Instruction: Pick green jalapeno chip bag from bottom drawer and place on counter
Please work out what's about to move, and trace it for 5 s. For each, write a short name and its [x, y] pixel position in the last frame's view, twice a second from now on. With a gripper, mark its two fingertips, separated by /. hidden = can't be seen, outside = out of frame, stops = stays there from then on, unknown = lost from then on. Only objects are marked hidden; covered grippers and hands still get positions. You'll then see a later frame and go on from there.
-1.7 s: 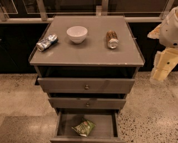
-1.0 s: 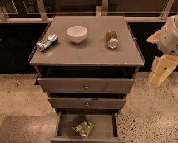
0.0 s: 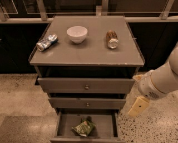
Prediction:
robot gripper with yellow fingers: [130, 115]/[133, 77] [123, 129]/[129, 92] [117, 133]/[124, 99] [112, 132]/[121, 101] [110, 133]/[119, 104] [103, 128]/[113, 102] [100, 128]/[109, 103] [99, 130]/[108, 105] [95, 134]/[104, 112] [90, 140]/[100, 121] [88, 142]/[97, 126]

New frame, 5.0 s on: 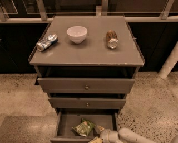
green jalapeno chip bag: [84, 127] [84, 127] [84, 127] [84, 127] [83, 128] [82, 128] [81, 128] [81, 129] [81, 130] [81, 130] [83, 131]
robot gripper with yellow fingers: [88, 142]/[97, 126] [88, 142]/[98, 125] [86, 140]/[95, 123] [82, 136]/[90, 119] [79, 134]/[87, 118] [77, 135]/[85, 118] [76, 133]/[83, 120] [76, 131]/[81, 122] [76, 130]/[80, 123] [77, 129]/[80, 123] [79, 128]/[81, 123]

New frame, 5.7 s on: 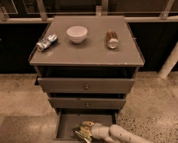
green jalapeno chip bag: [85, 132] [85, 131] [85, 128] [86, 122] [84, 116] [83, 112] [82, 102] [80, 88] [78, 80] [77, 72] [77, 55]
robot gripper with yellow fingers: [80, 127]/[82, 123] [80, 126]/[81, 123] [80, 123]/[81, 120] [79, 118]/[80, 115] [76, 112]/[77, 109] [75, 108]/[76, 105] [72, 99]/[73, 96] [67, 85]/[68, 82] [65, 79]/[65, 76] [64, 72]/[64, 69] [63, 57]/[62, 53]

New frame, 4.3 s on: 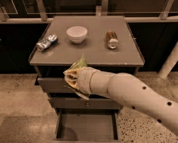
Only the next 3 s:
green jalapeno chip bag: [78, 78] [77, 61] [79, 51] [82, 46] [83, 44] [83, 48] [83, 58]
robot gripper with yellow fingers: [65, 77]/[65, 74] [63, 62]/[63, 58] [65, 53]/[65, 50] [69, 47]/[69, 44] [70, 45]/[70, 42] [70, 47]/[69, 40] [70, 54]/[69, 34]

